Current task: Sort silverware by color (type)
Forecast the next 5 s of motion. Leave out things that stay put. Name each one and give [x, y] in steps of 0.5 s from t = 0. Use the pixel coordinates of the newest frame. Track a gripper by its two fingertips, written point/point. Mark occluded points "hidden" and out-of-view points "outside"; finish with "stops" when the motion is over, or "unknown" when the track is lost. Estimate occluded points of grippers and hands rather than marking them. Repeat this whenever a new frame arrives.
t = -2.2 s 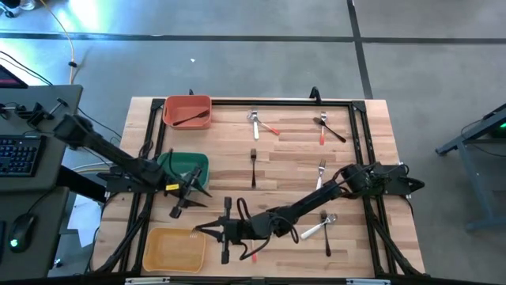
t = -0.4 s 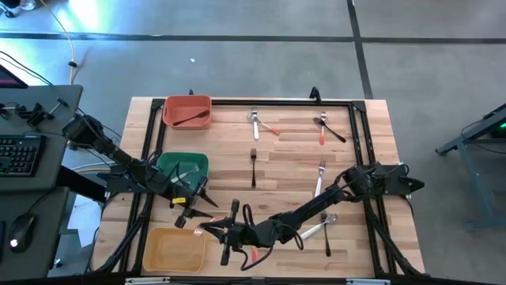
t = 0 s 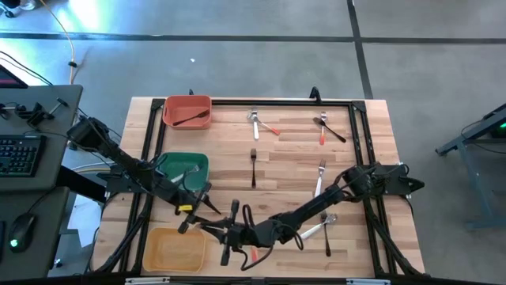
gold fork: [206, 226] [207, 227] [206, 225] [206, 222] [210, 215] [210, 211] [201, 217] hidden hidden hidden hidden
robot's left gripper: [221, 217]/[216, 226] [218, 215]/[213, 224] [218, 216]/[213, 225] [226, 217]/[223, 223] [222, 220]/[222, 220] [217, 212]/[217, 212] [203, 219]/[203, 219] [176, 226]/[176, 226] [162, 236]/[162, 236] [166, 242]/[166, 242] [168, 243]/[167, 244]
robot's right gripper: [201, 225]/[201, 225] [202, 225]/[202, 225] [202, 224]/[202, 224] [202, 223]/[202, 223] [205, 213]/[205, 213] [214, 205]/[218, 199] [236, 203]/[236, 202] stops

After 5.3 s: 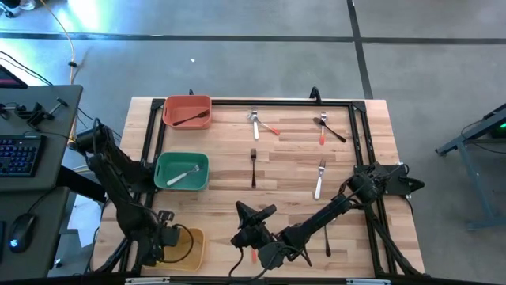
robot's left gripper: [167, 243]/[166, 245] [178, 261]/[178, 261] [202, 256]/[202, 256] [216, 235]/[216, 235] [230, 209]/[230, 209] [232, 199]/[232, 199] [235, 170]/[235, 170] [233, 146]/[233, 146] [230, 135]/[230, 135] stops
robot's right gripper: [237, 202]/[237, 202] [226, 204]/[226, 204] [224, 209]/[224, 209] [226, 205]/[226, 205] [247, 192]/[247, 192] [256, 165]/[256, 165] [266, 138]/[267, 138] [261, 145]/[266, 141] [307, 142]/[311, 136] [324, 131]/[328, 126] [325, 128]/[326, 128]

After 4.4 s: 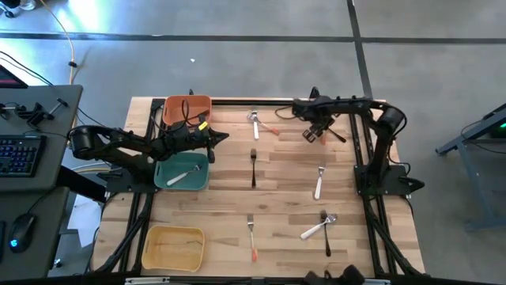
robot's left gripper: [229, 135]/[229, 135] [230, 136]/[230, 136] [230, 136]/[230, 136] [223, 137]/[223, 137] [234, 158]/[234, 159] [234, 161]/[233, 162] [234, 161]/[233, 163] [234, 161]/[233, 162] [236, 160]/[235, 161] [238, 168]/[238, 170] [238, 173]/[237, 175]
robot's right gripper: [323, 131]/[328, 126] [325, 129]/[325, 128] [321, 122]/[321, 122] [271, 135]/[271, 135] [267, 136]/[268, 136] [310, 122]/[312, 117] [315, 125]/[318, 119] [316, 128]/[318, 125] [309, 123]/[309, 123] [297, 127]/[297, 127] [313, 125]/[316, 122]

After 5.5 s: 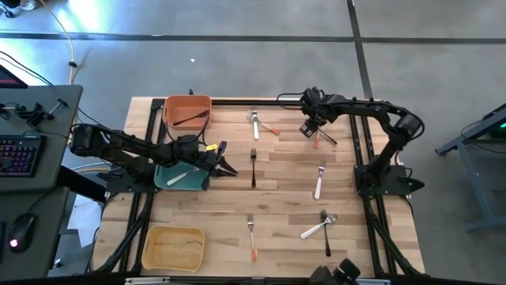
black spoon: [322, 131] [322, 132] [321, 133] [298, 138] [278, 145] [262, 154] [255, 159] [254, 159] [250, 152] [235, 139] hidden
robot's left gripper: [238, 174]/[237, 176] [238, 174]/[237, 175] [239, 172]/[238, 173] [240, 169]/[239, 169] [240, 168]/[240, 169] [244, 161]/[243, 169] [257, 158]/[255, 166] [260, 158]/[259, 161] [257, 151]/[257, 151] [231, 129]/[231, 129] [202, 109]/[202, 109]
robot's right gripper: [312, 125]/[317, 121] [312, 129]/[317, 125] [311, 128]/[312, 127] [293, 129]/[293, 129] [265, 139]/[265, 139] [255, 149]/[255, 149] [255, 151]/[255, 151] [254, 150]/[254, 150] [256, 148]/[256, 146] [260, 146]/[261, 142] [253, 146]/[254, 146]

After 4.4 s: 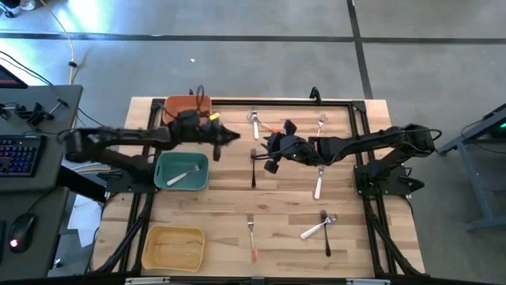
black spoon: [235, 139] hidden hidden hidden hidden hidden [191, 116] stops
robot's left gripper: [239, 135]/[239, 135] [204, 110]/[204, 110] [202, 109]/[202, 109] [201, 108]/[202, 110] [207, 112]/[207, 112] [214, 115]/[214, 115] [222, 130]/[222, 130] [221, 139]/[221, 139] stops
robot's right gripper: [261, 144]/[264, 140] [253, 146]/[254, 145] [254, 152]/[254, 152] [254, 152]/[254, 152] [252, 156]/[252, 156] [254, 151]/[254, 151] [265, 141]/[265, 141] [271, 130]/[274, 125] [272, 126]/[275, 122] [269, 127]/[272, 123] [272, 129]/[274, 127]

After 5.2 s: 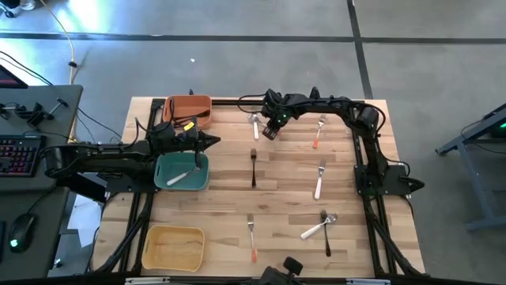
pink-handled utensil: [264, 125] [265, 127] [263, 127] [264, 127] [265, 127] [259, 135] [254, 143] [255, 153] [256, 159] [252, 175] [256, 187]
robot's left gripper: [221, 139]/[221, 139] [221, 139]/[221, 139] [221, 140]/[221, 140] [223, 149]/[223, 149] [223, 158]/[223, 158] [223, 161]/[223, 161] [230, 160]/[230, 163] [251, 161]/[250, 172] [251, 151]/[252, 162] [252, 159]/[251, 159] [251, 175]/[251, 175]
robot's right gripper: [273, 129]/[274, 127] [272, 131]/[275, 126] [266, 131]/[269, 127] [267, 135]/[270, 131] [269, 136]/[269, 136] [265, 142]/[265, 142] [258, 154]/[258, 154] [258, 162]/[258, 162] [258, 162]/[258, 162] [258, 162]/[258, 162] [259, 166]/[259, 166]

